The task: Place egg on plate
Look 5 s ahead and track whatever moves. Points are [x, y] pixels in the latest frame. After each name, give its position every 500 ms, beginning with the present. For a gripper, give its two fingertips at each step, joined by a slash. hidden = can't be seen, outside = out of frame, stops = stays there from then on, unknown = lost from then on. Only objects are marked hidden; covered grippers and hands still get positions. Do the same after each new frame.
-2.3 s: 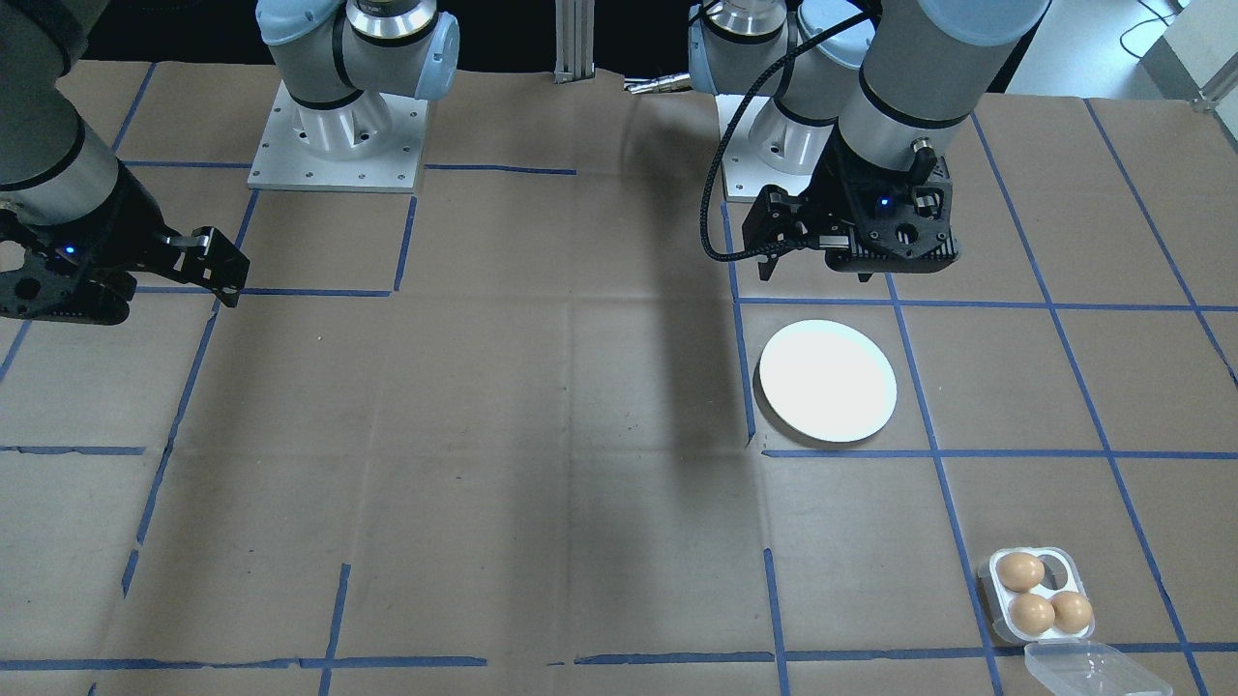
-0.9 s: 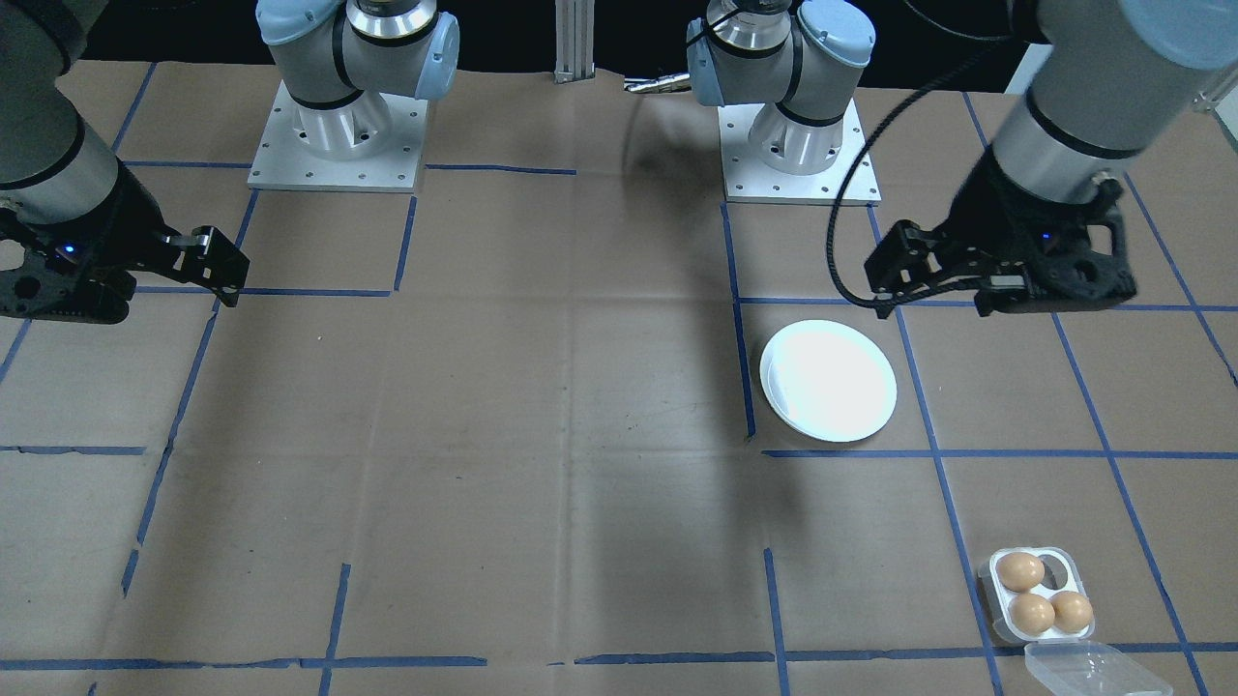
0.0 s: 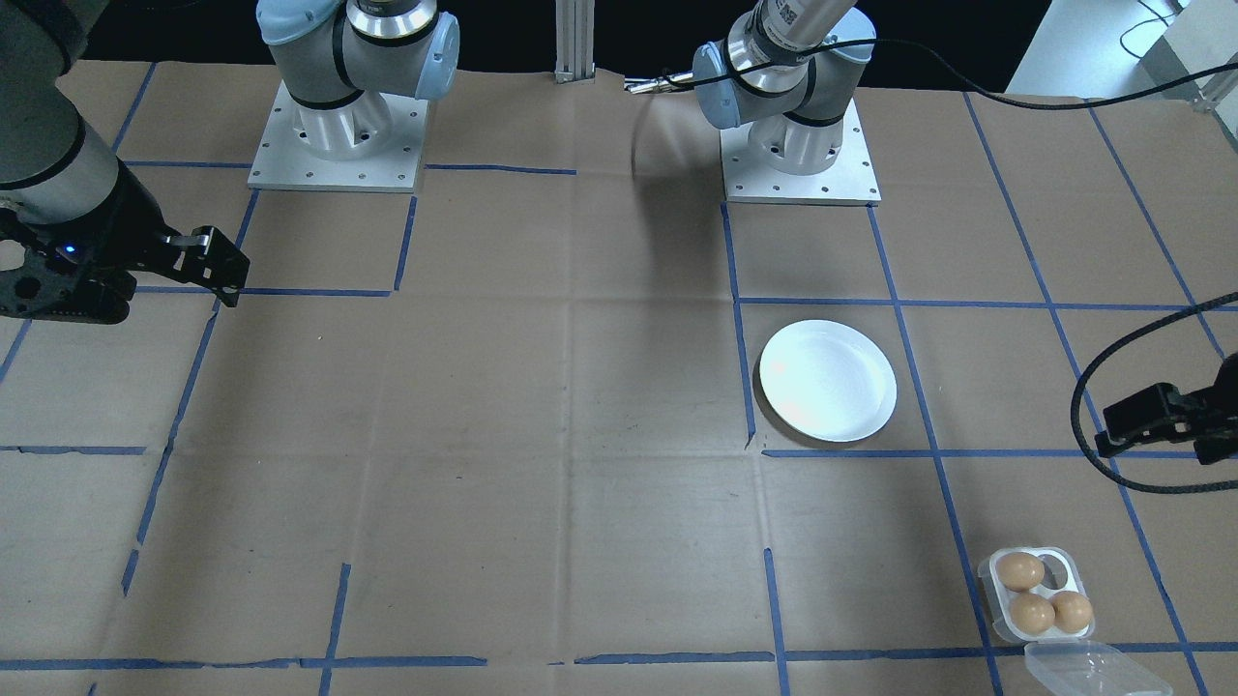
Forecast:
brown egg: [1021, 570] [1021, 570] [1021, 570] [1021, 571] [1021, 573] [1022, 574] [1026, 574] [1029, 574] [1030, 570] [1031, 566] [993, 496]
robot's left gripper: [1197, 450]/[1105, 445] [1155, 508]/[1073, 501] [1112, 538]/[1034, 532] [1074, 549]/[1001, 544] [1073, 562]/[1001, 557] [1067, 568]/[997, 565] [1055, 569]/[1005, 566] [1047, 569]/[1012, 568] [1034, 569]/[1023, 569] [1031, 564]/[1024, 564] [1058, 501]/[1054, 501]

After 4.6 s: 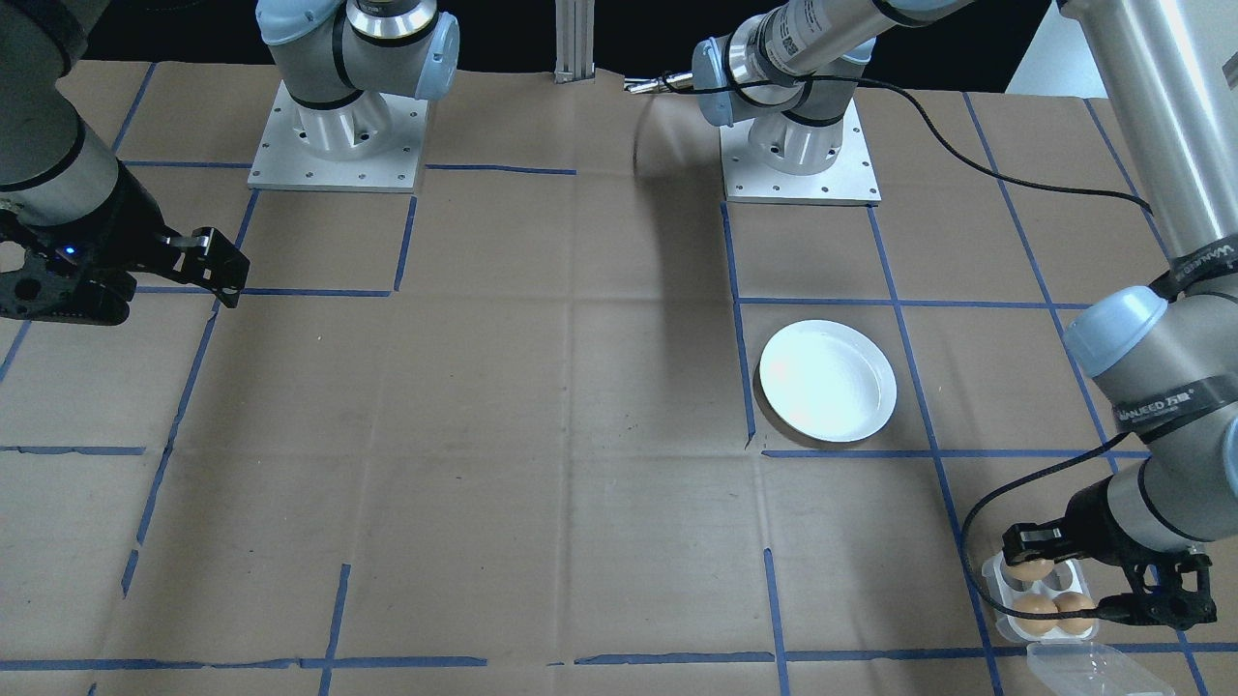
brown egg: [1031, 565] [981, 474] [930, 384] [894, 365] [864, 377] [834, 390] [831, 399] [834, 406] [834, 407] [840, 410] [857, 415]
robot's left gripper: [1033, 557]/[1027, 557] [1061, 478]/[1057, 478] [965, 383]/[963, 384] [860, 342]/[858, 342] [832, 376]/[827, 376] [863, 373]/[798, 375] [887, 365]/[817, 368] [977, 390]/[900, 395] [1079, 470]/[995, 471] [1130, 513]/[1041, 486] [1158, 546]/[1078, 484]

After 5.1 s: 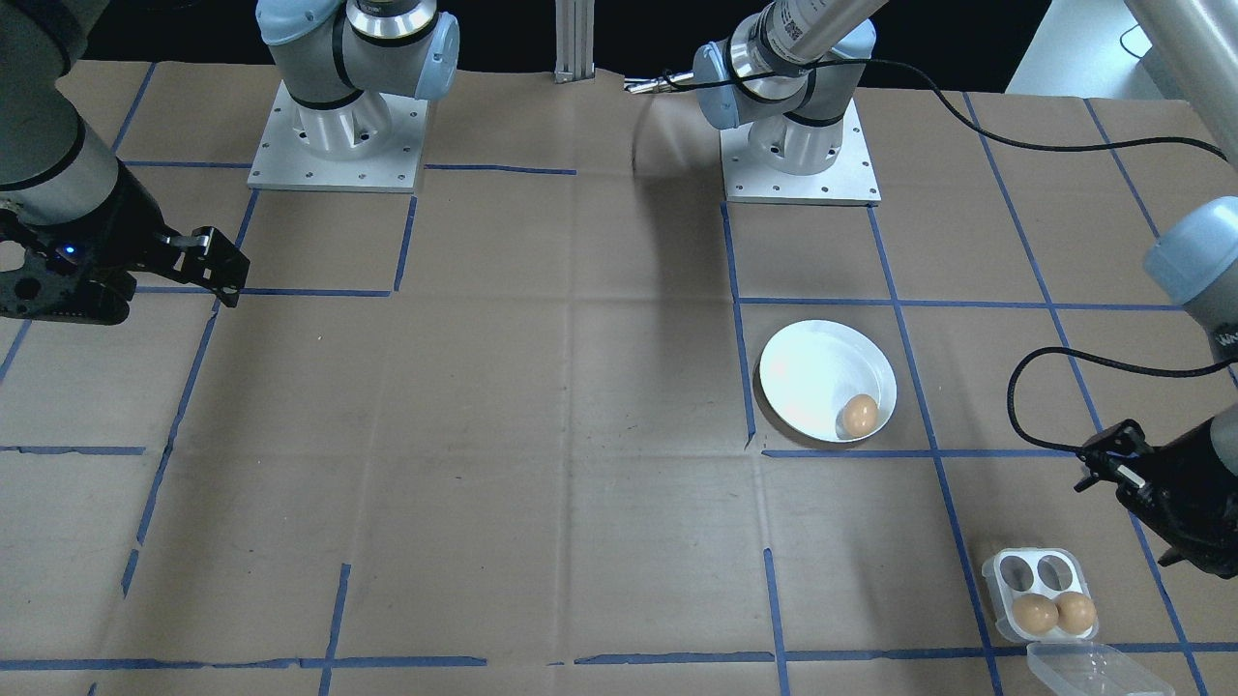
brown egg: [1076, 611] [1076, 611] [1076, 611] [1076, 611] [1076, 613] [1076, 614] [1079, 615] [1083, 615] [1057, 570] [1001, 480] [945, 389]
robot's left gripper: [1162, 553]/[1083, 488] [1181, 626]/[1111, 548] [1133, 645]/[1074, 569] [1112, 647]/[1060, 573] [1098, 642]/[1053, 577] [1088, 635]/[1055, 588] [1082, 627]/[1062, 598] [1086, 623]/[1072, 604] [1128, 613]/[1111, 593] [1112, 518]/[1092, 501] [988, 390]/[967, 383]

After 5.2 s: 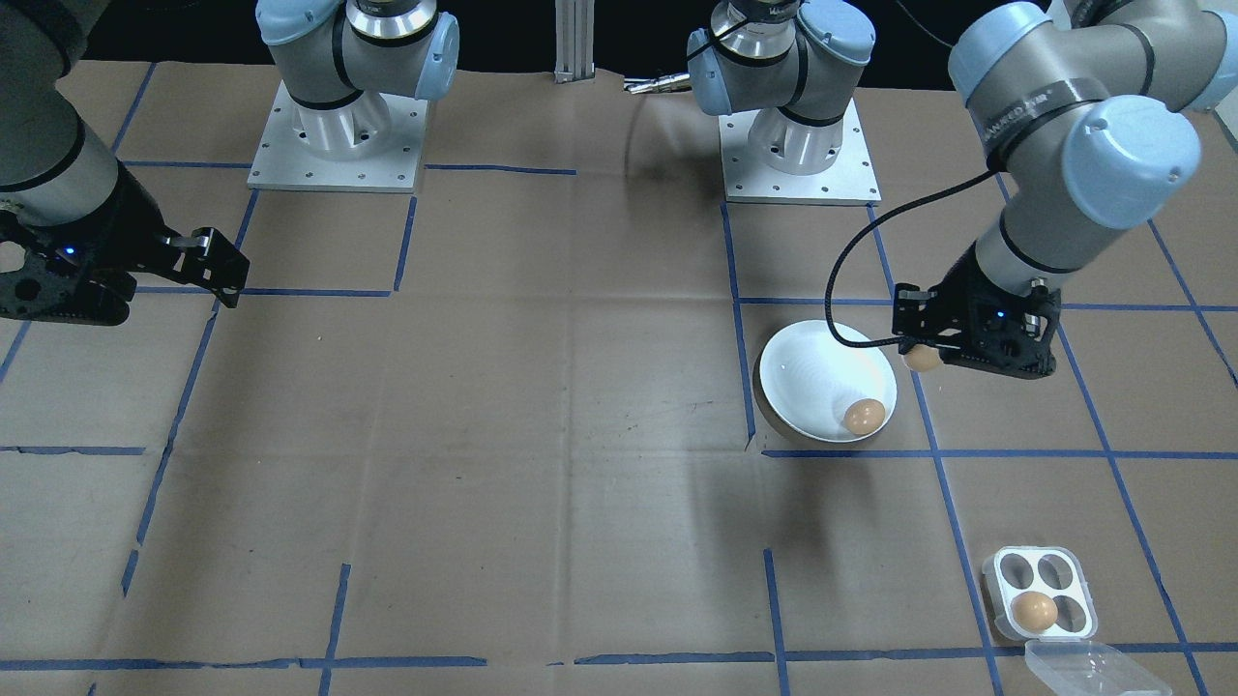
brown egg: [923, 354] [885, 368] [847, 382] [816, 395] [798, 407] stops
robot's left gripper: [938, 358]/[918, 354] [863, 351]/[846, 351] [857, 377]/[803, 382] [870, 380]/[805, 387] [926, 373]/[852, 382] [1004, 430]/[928, 444] [1115, 576]/[1034, 590] [1113, 631]/[1033, 634] [1080, 619]/[1005, 621] [1076, 616]/[1005, 618] [1066, 608]/[1014, 610]

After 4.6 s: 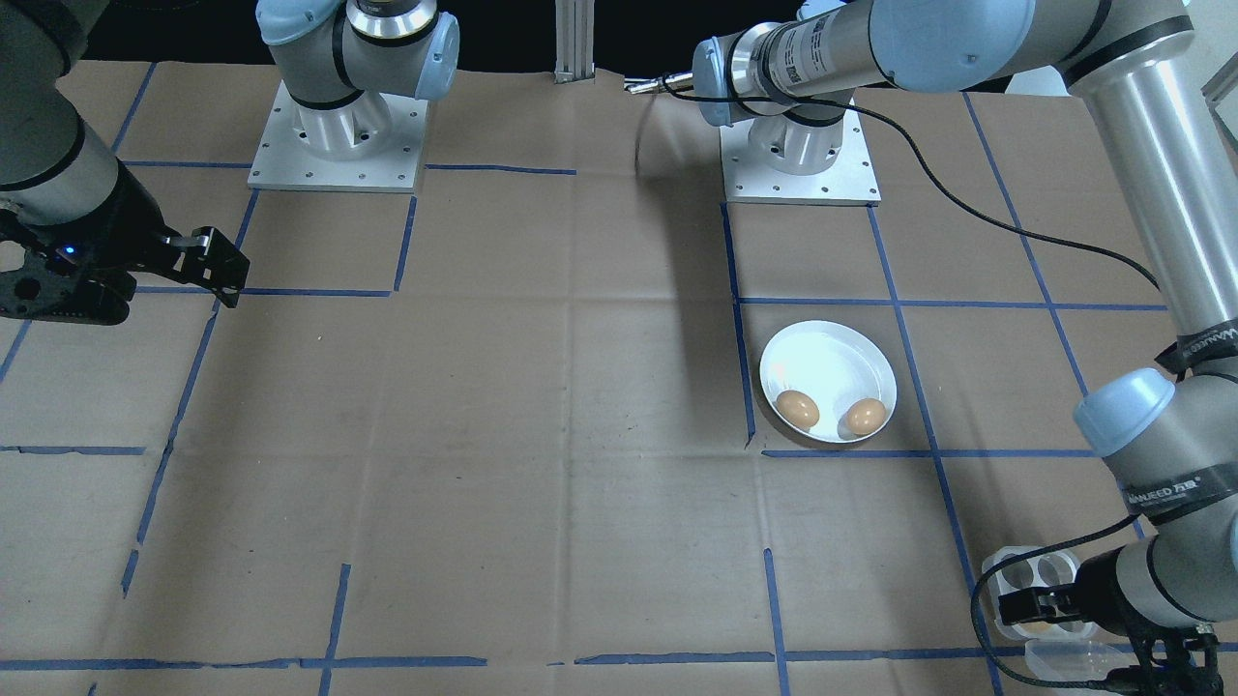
brown egg: [1033, 617] [1036, 617] [1040, 617] [1044, 616] [1054, 609] [999, 513] [942, 414] [889, 354] [843, 365] [847, 364] [855, 363]
robot's left gripper: [1077, 615]/[1009, 617] [1060, 605]/[1014, 607] [1057, 605]/[1017, 607] [1050, 606]/[1025, 607] [1054, 599]/[1040, 600] [1083, 530]/[1070, 531] [996, 399]/[985, 401] [880, 342]/[870, 344] [857, 357]/[820, 363] [879, 369]/[814, 378] [918, 361]/[847, 371]

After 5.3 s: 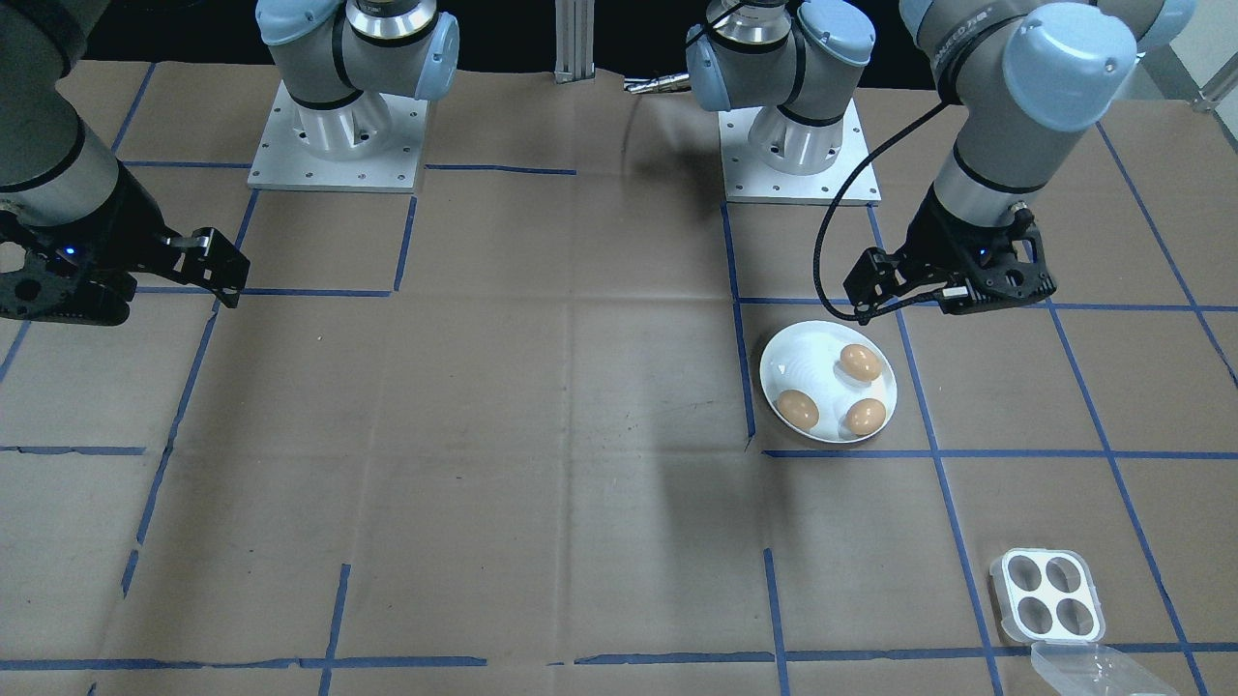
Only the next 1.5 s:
robot's left gripper: [939, 313]/[863, 323] [922, 262]/[839, 276] [888, 257]/[801, 270] [874, 257]/[785, 268]

